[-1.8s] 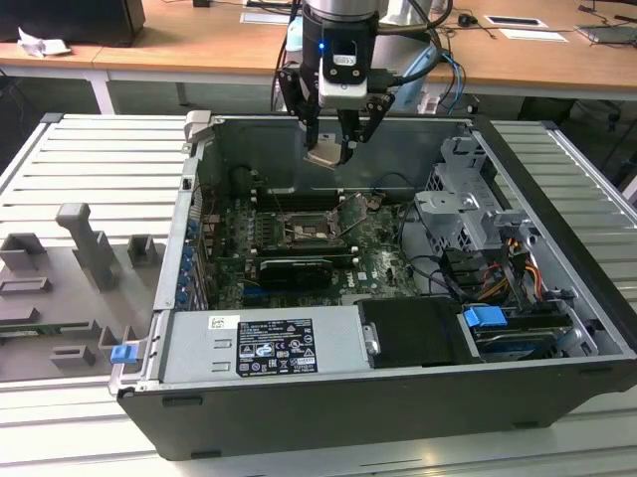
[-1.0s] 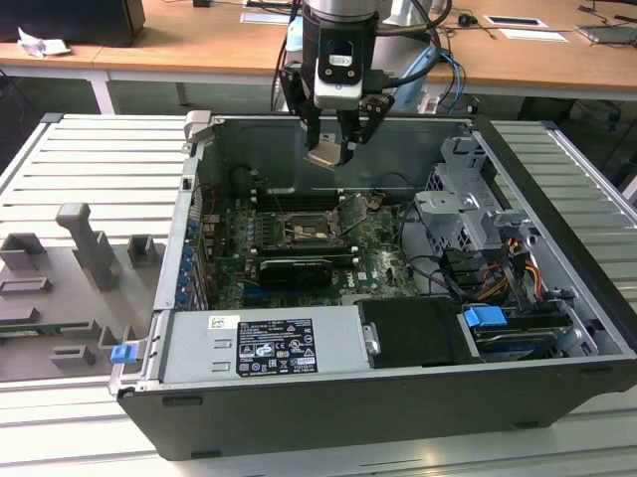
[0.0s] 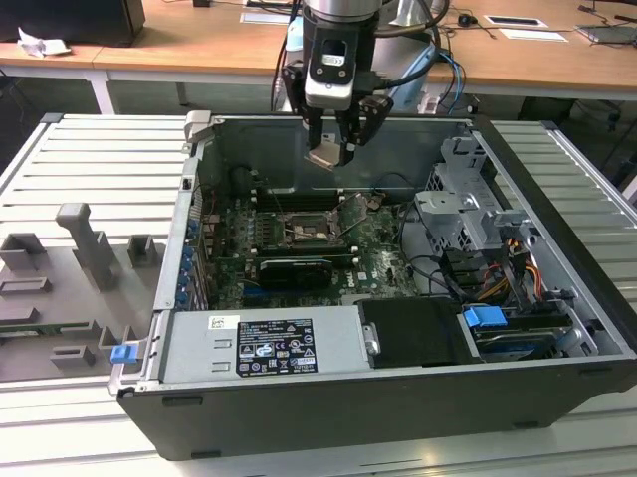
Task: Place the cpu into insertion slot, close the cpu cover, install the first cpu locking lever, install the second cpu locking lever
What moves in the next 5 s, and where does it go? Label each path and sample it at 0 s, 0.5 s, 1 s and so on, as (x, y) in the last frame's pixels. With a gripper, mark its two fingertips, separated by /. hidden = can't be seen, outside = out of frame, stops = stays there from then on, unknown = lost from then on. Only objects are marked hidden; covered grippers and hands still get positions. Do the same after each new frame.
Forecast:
gripper: (343, 167)/(316, 153) (343, 168)/(317, 153) (343, 168)/(318, 153) (343, 169)/(319, 153) (343, 170)/(320, 154) (343, 171)/(321, 154) (342, 173)/(323, 155) (340, 174)/(322, 155) (337, 175)/(320, 157) stops

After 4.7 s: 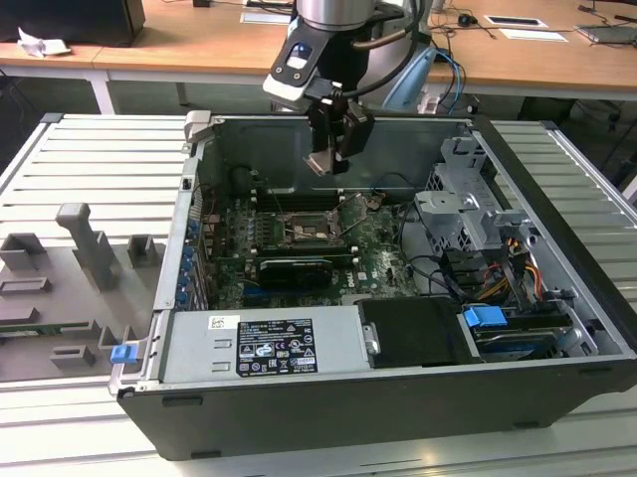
silver square CPU: (324, 160) (324, 164) (324, 169) (322, 175) (320, 181) (318, 187) (316, 193) (314, 197) (313, 201) (313, 206) (312, 211)
gripper: (337, 177)/(321, 158) (335, 181)/(323, 162) (334, 185)/(324, 165) (332, 192)/(326, 171) (330, 196)/(327, 175) (320, 203)/(318, 181) (317, 209)/(315, 188) (317, 213)/(314, 192) (316, 219)/(314, 198) (315, 224)/(313, 203) (314, 229)/(312, 208)

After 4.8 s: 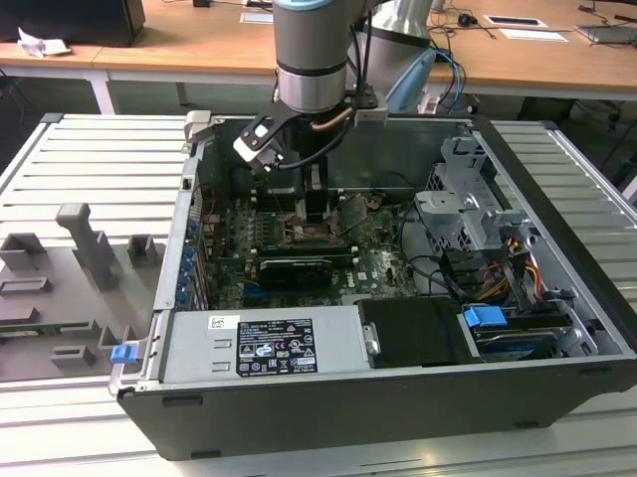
silver square CPU: (313, 210) (312, 214) (311, 218) (311, 222) stops
gripper: (315, 226)/(313, 206) (314, 231)/(312, 211) (313, 237)/(311, 217) (312, 239)/(310, 218) stops

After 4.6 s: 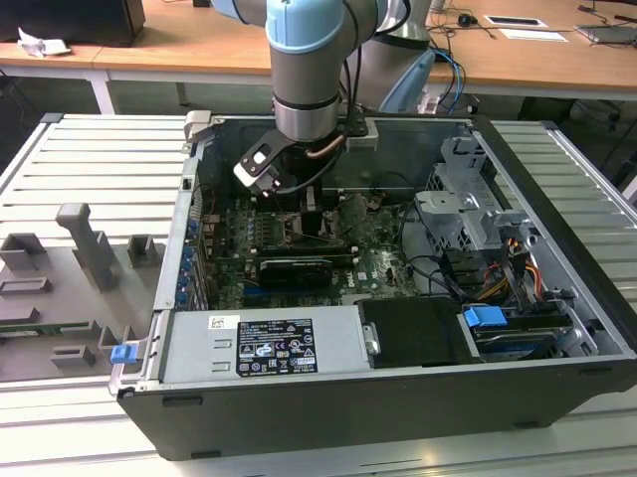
gripper: (311, 242)/(309, 221) (310, 242)/(308, 222) (310, 243)/(308, 222) (311, 243)/(309, 222) (311, 243)/(309, 223) (311, 244)/(309, 220) (311, 241)/(309, 218) (311, 235)/(310, 224) (310, 229)/(310, 229) stops

